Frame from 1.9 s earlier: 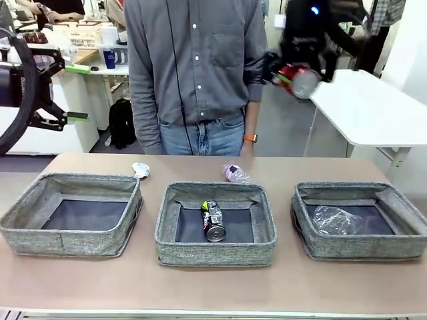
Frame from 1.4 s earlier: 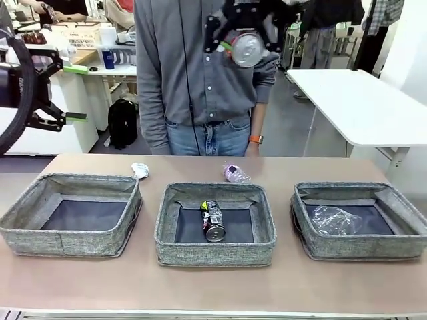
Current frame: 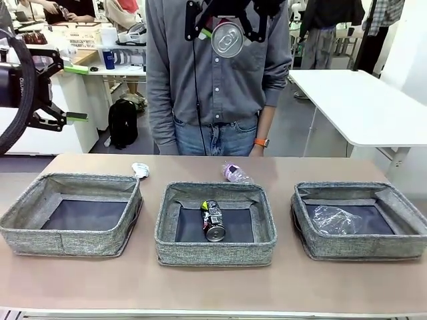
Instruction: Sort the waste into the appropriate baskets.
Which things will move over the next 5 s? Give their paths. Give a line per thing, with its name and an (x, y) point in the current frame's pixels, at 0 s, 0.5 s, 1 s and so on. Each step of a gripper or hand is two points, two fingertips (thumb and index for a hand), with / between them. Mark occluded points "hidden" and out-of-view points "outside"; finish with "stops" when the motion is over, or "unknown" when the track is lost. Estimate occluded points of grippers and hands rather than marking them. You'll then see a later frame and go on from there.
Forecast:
crushed red can: (226, 37) (226, 37) (226, 37) (226, 37) (226, 40) (220, 75) (204, 152) (204, 204) (209, 205) (216, 210) (234, 225)
hand on the right: outside outside (235, 141)/(236, 149) (219, 140)/(222, 158) (216, 150)/(227, 172) (216, 148)/(227, 171) (216, 148)/(227, 171) (220, 146)/(230, 162) outside outside outside
robot's right gripper: (232, 65)/(222, 65) (232, 65)/(222, 65) (232, 65)/(222, 65) (232, 65)/(222, 65) (232, 65)/(222, 65) (229, 94)/(219, 95) (210, 173)/(201, 173) (206, 219)/(197, 218) (214, 216)/(205, 215) (233, 211)/(198, 209) (236, 209)/(200, 207)

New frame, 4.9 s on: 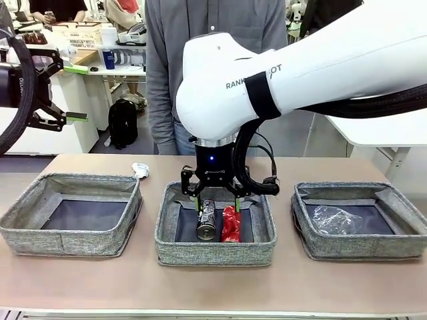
crushed red can: (231, 225) (242, 225) stops
robot's left gripper: (87, 74)/(88, 115) (87, 74)/(88, 115) (87, 74)/(87, 115) (87, 74)/(87, 115) (87, 74)/(88, 116) (87, 74)/(88, 116) (87, 74)/(88, 116) (87, 74)/(88, 116) (87, 74)/(88, 116) (98, 95)/(88, 128) (130, 142)/(104, 146)
robot's right gripper: (235, 210)/(201, 208) (238, 205)/(200, 202) (245, 156)/(209, 129) (286, 164)/(268, 120) (286, 168)/(270, 124) stops

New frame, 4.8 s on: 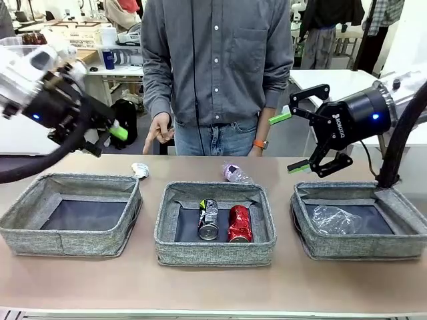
crumpled white tissue: (140, 171) (140, 171) (140, 171) (140, 171) (140, 171) (140, 171) (139, 171) (136, 172) (134, 164) (125, 153) (99, 147)
hand on the left: (165, 137)/(144, 154) (166, 137)/(145, 154) (167, 137)/(147, 154) (169, 137)/(150, 152) (170, 137)/(152, 153) (172, 138)/(154, 153) (172, 138)/(155, 153) (171, 138)/(154, 153) (170, 137)/(153, 153) (167, 137)/(158, 153) outside
robot's left gripper: (126, 140)/(103, 152) (131, 145)/(106, 152) (143, 156)/(118, 161) (148, 164)/(124, 165) (151, 176)/(127, 173) (150, 177)/(127, 175) (147, 179)/(133, 178) (142, 178)/(141, 178) (141, 177)/(141, 177) (134, 155)/(134, 155) (109, 153)/(109, 153)

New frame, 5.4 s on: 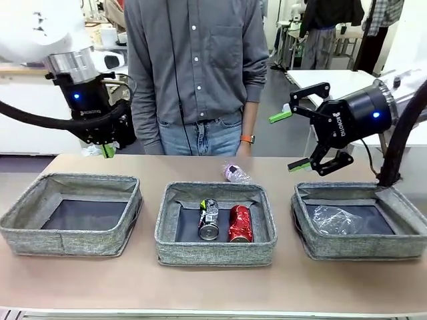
crumpled white tissue: (99, 149) (137, 133) (159, 91) (173, 80) (193, 68) (202, 54) stops
hand on the left: outside outside outside outside outside outside outside outside (192, 133)/(195, 137) (154, 142)/(137, 153) (135, 147)/(108, 161)
robot's left gripper: (109, 157)/(109, 157) (147, 144)/(147, 144) (184, 89)/(184, 89) (185, 96)/(184, 96) (218, 69)/(217, 69) (217, 57)/(217, 57) (220, 56)/(220, 56) stops
robot's right gripper: (287, 167)/(270, 123) (341, 138)/(330, 92) (352, 134)/(343, 88) stops

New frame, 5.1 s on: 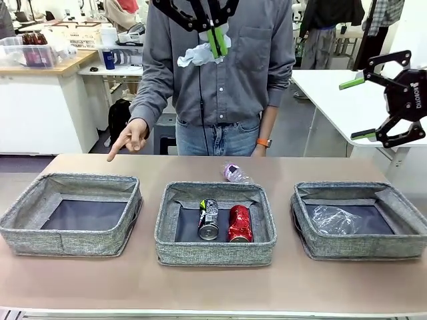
crumpled white tissue: (204, 53) (148, 90) (95, 128) (55, 167) (43, 183) (53, 182) (76, 193) (98, 204) (111, 211) stops
hand on the left: (135, 147)/(108, 161) (136, 147)/(109, 161) (137, 147)/(109, 161) (136, 147)/(109, 160) (135, 147)/(109, 160) (137, 146)/(112, 159) (144, 145)/(130, 155) (151, 144)/(147, 151) (155, 143)/(157, 149) outside outside
robot's left gripper: (221, 56)/(220, 56) (176, 86)/(176, 86) (97, 142)/(97, 142) (55, 183)/(54, 183) (59, 189)/(59, 189) (73, 184)/(55, 187) (82, 178)/(51, 185) (96, 165)/(55, 178) (127, 104)/(105, 143) (113, 100)/(102, 146) (110, 100)/(99, 146)

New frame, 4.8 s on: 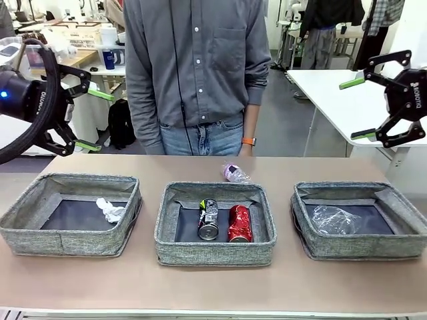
robot's right gripper: (351, 135)/(341, 89) (351, 135)/(341, 89) (351, 135)/(341, 89) (351, 135)/(341, 89) (351, 135)/(341, 89) (351, 135)/(341, 89) (320, 139)/(300, 103) (255, 139)/(228, 127) (248, 151)/(221, 146) (256, 165)/(230, 165) (255, 170)/(229, 170)

